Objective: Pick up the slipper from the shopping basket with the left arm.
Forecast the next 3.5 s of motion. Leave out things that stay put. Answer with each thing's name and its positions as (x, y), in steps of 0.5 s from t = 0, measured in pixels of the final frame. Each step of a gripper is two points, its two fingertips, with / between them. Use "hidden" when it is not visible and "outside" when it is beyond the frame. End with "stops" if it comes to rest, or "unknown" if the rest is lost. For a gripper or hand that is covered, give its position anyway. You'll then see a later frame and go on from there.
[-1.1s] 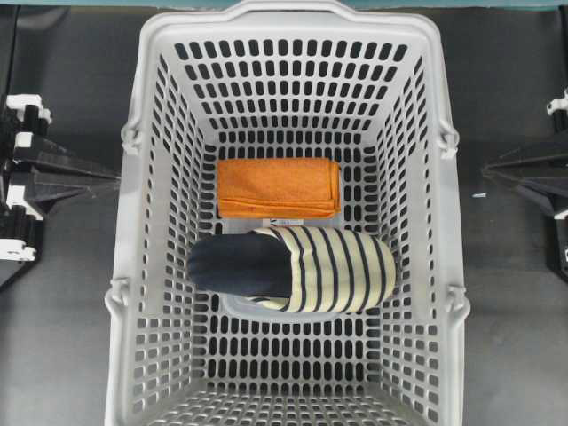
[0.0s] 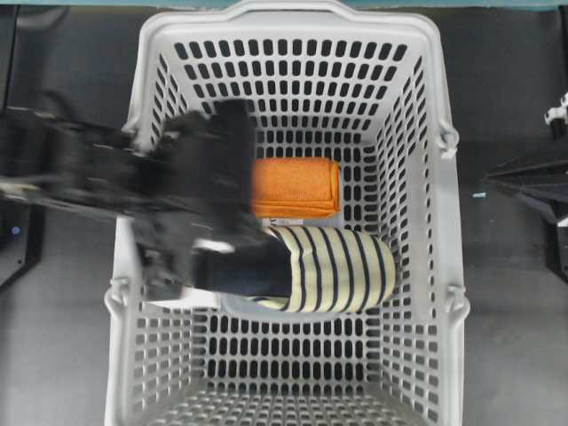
striped slipper with navy insole: (291, 269) (291, 269) (291, 269) (285, 270) (279, 271) (273, 268) (275, 251) (288, 240)
left gripper: (197, 186)/(186, 284) (278, 194)/(272, 304) (296, 209)/(293, 314) (296, 217)/(291, 307) (295, 226)/(288, 299) (294, 229)/(286, 290) (299, 207)/(287, 275) (309, 196)/(297, 265)
right gripper: (485, 174)/(485, 178) (488, 176)/(488, 180) (488, 180)/(488, 184) (487, 183)/(487, 187) (486, 185)/(486, 190) (486, 187)/(486, 191) (490, 184)/(490, 189) (492, 184)/(492, 188)

